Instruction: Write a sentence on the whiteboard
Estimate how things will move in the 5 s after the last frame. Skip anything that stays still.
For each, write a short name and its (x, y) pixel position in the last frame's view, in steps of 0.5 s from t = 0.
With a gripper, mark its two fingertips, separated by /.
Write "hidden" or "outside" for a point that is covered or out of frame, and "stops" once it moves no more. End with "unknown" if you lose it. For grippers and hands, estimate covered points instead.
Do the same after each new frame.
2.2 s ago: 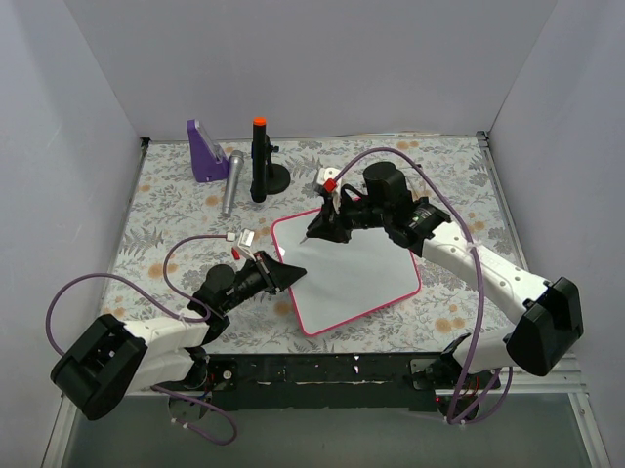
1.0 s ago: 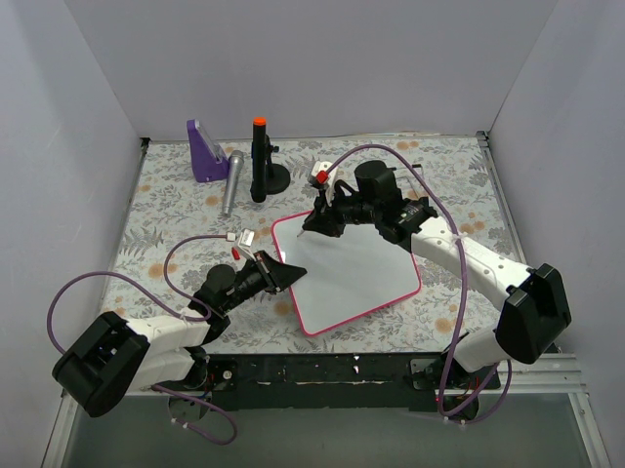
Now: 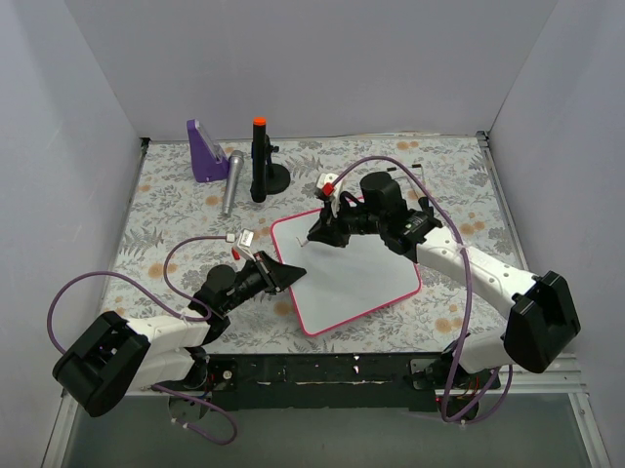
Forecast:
red marker pen: (311, 236) (314, 242) (315, 234) (317, 227) (319, 232) (323, 240) (324, 230) (328, 230) (332, 240) stops
robot's right gripper: (307, 235)/(308, 233) (310, 243)/(311, 240) (310, 232)/(311, 229) (314, 224)/(315, 221) (314, 231)/(315, 228) (318, 240)/(319, 237) (321, 216)/(322, 214) (325, 228)/(325, 225) (330, 241)/(331, 238) stops

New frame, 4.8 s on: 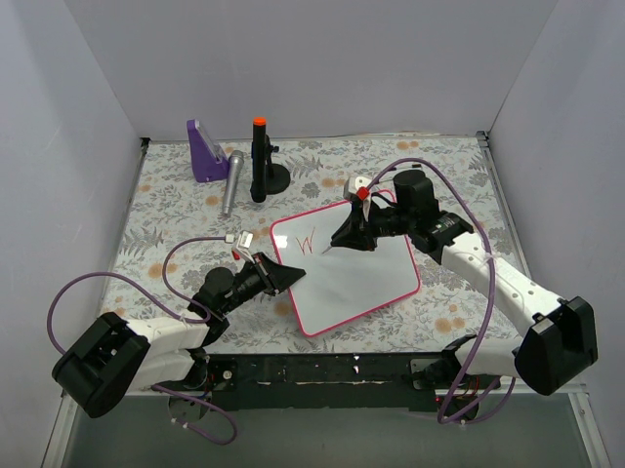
red marker pen: (334, 244) (333, 243) (332, 237) (331, 230) (328, 230) (325, 232) (325, 237) (326, 239) (327, 236) stops
robot's right gripper: (330, 241)/(331, 238) (330, 240)/(330, 237) (329, 237)/(329, 235) (327, 229)/(328, 226) (325, 229)/(326, 226) (322, 230)/(322, 228) (320, 235)/(320, 233) (322, 238)/(323, 236) (324, 237)/(325, 235) (325, 229)/(326, 227) (325, 230)/(326, 227)

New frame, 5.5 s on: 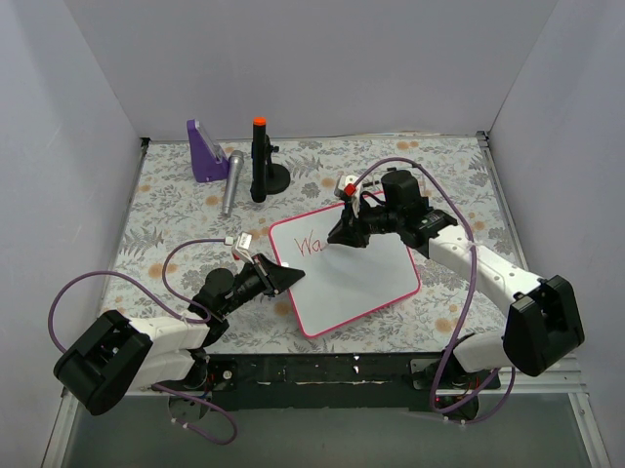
red marker pen: (331, 240) (333, 237) (336, 235) (336, 231) (333, 230) (332, 232) (334, 235) (333, 233) (339, 227) stops
robot's right gripper: (327, 238)/(328, 236) (330, 234)/(331, 232) (333, 234)/(333, 231) (333, 230)/(334, 227) (330, 228)/(331, 226) (328, 228)/(329, 225) (331, 238)/(332, 235) (330, 233)/(331, 231) (337, 225)/(338, 223) stops

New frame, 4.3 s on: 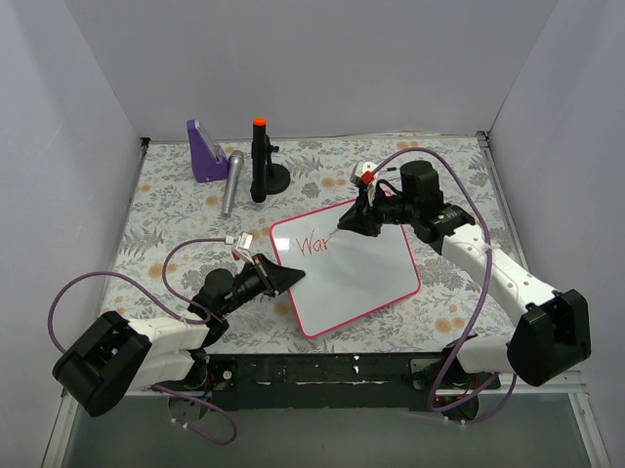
red marker pen: (341, 225) (342, 228) (343, 231) (343, 232) (344, 228) (348, 226) (349, 230) (349, 225) (350, 221) (353, 226) (356, 223)
robot's right gripper: (338, 223)/(338, 221) (339, 223)/(340, 220) (340, 229)/(341, 227) (340, 232)/(341, 229) (339, 226)/(340, 224) (343, 222)/(345, 220) (345, 229)/(345, 227) (344, 224)/(345, 221) (348, 218)/(349, 216) (350, 228)/(351, 226) (350, 218)/(351, 215)

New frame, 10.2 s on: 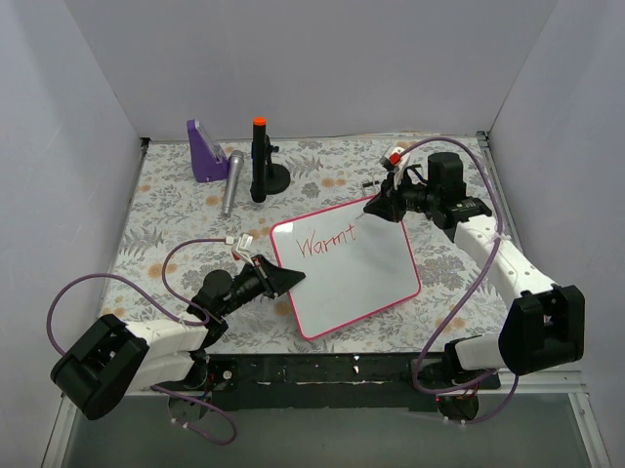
red marker pen: (366, 210) (367, 214) (369, 228) (368, 220) (371, 220) (380, 220) (382, 216) stops
robot's right gripper: (364, 207)/(366, 205) (364, 213)/(365, 211) (366, 227)/(367, 225) (365, 217)/(366, 215) (368, 215)/(369, 213) (376, 222)/(378, 220) (378, 212)/(380, 210) stops

